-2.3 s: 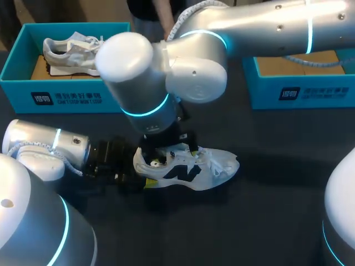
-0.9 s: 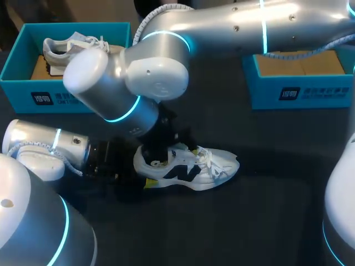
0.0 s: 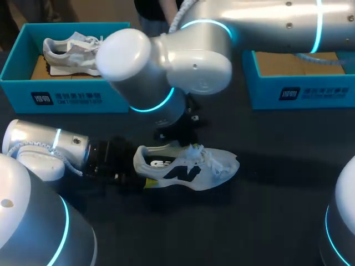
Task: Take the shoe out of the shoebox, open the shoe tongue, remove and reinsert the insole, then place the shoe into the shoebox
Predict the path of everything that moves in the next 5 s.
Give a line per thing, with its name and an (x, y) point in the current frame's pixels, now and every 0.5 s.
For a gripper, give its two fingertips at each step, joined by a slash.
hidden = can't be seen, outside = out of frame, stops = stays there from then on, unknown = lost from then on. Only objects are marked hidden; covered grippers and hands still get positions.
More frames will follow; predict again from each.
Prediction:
robot's right gripper: (193, 147)/(194, 147) (215, 145)/(216, 145) (226, 156)/(226, 156) (222, 157)/(239, 156) (215, 144)/(244, 141) (208, 127)/(238, 123) (186, 113)/(218, 103) (166, 114)/(191, 91) (165, 121)/(170, 108) (166, 131)/(166, 131) (165, 132)/(165, 132)

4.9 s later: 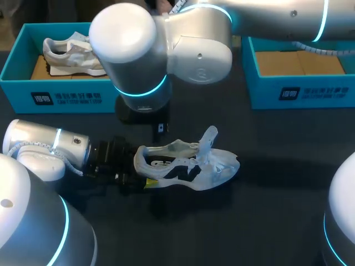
robot's right gripper: (165, 131)/(165, 131) (171, 150)/(171, 150) (172, 156)/(172, 156) (176, 162)/(176, 162) (176, 162)/(176, 154) (173, 168)/(173, 159) (172, 169)/(172, 168) (178, 166)/(178, 166) (177, 159)/(177, 159) (175, 167)/(176, 159) (173, 169)/(174, 155)

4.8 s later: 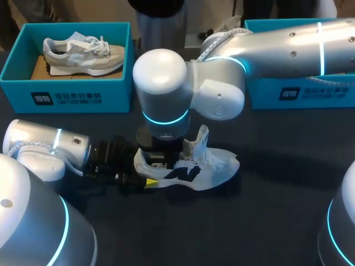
black insole: (184, 167) (184, 167) (184, 167) (184, 167) (186, 166) (185, 162) (181, 156) (173, 152) (170, 151) (167, 151) (165, 151)
robot's right gripper: (175, 167)/(176, 156) (172, 172)/(173, 160) (173, 172)/(173, 171) (177, 171)/(177, 170) (182, 160)/(182, 160) (184, 152)/(184, 151) (176, 145)/(176, 145) (166, 137)/(166, 137) (158, 141)/(158, 140) (163, 148)/(160, 130) (160, 149)/(157, 127)

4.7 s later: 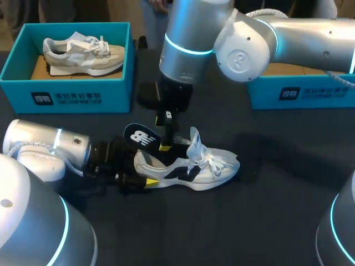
black insole: (165, 151) (165, 151) (165, 151) (165, 151) (165, 151) (165, 151) (165, 150) (157, 141) (151, 121) (150, 111) (152, 110)
robot's right gripper: (163, 150)/(160, 128) (156, 146)/(157, 126) (158, 143)/(161, 128) (158, 148)/(159, 137) (154, 151)/(154, 146) (152, 150)/(151, 145) (152, 146)/(152, 145) (142, 131)/(142, 131) (135, 108)/(135, 108) (137, 97)/(137, 96) (137, 97)/(138, 96)

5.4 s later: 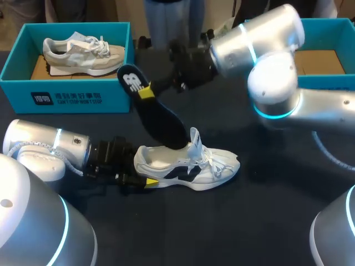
black insole: (154, 109) (164, 78) (169, 63) (177, 57) (188, 50) (213, 46) (219, 56) (220, 65) (224, 65) (221, 80) (215, 88)
robot's right gripper: (141, 95)/(141, 95) (151, 61)/(151, 61) (159, 42)/(159, 42) (163, 39)/(163, 39) (181, 29)/(181, 29) (205, 15)/(205, 15) (209, 27)/(209, 27) (211, 37)/(211, 38) (217, 33)/(217, 34) (212, 50)/(212, 51) (206, 56)/(206, 57)

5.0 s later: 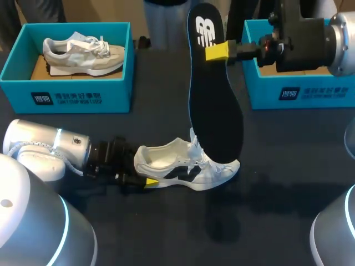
robot's left gripper: (158, 160)/(157, 182) (158, 160)/(157, 182) (158, 160)/(157, 182) (156, 160)/(155, 183) (151, 159)/(150, 182) (147, 158)/(146, 181) (145, 158)/(144, 181) (140, 153)/(140, 176) (141, 149)/(139, 172) (141, 147)/(138, 171) (144, 148)/(143, 171)

